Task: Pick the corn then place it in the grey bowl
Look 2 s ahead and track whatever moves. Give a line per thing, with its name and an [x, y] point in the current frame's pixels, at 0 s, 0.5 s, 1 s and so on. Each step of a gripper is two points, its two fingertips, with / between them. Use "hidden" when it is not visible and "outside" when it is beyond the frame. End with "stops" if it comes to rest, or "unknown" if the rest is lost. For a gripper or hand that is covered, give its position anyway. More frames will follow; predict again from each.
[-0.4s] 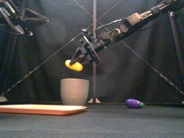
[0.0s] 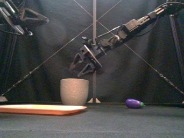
right gripper: [70, 70]/[78, 76] [90, 32]/[94, 42] [114, 23]/[112, 36] [138, 15]/[131, 30] [152, 10]/[141, 26]

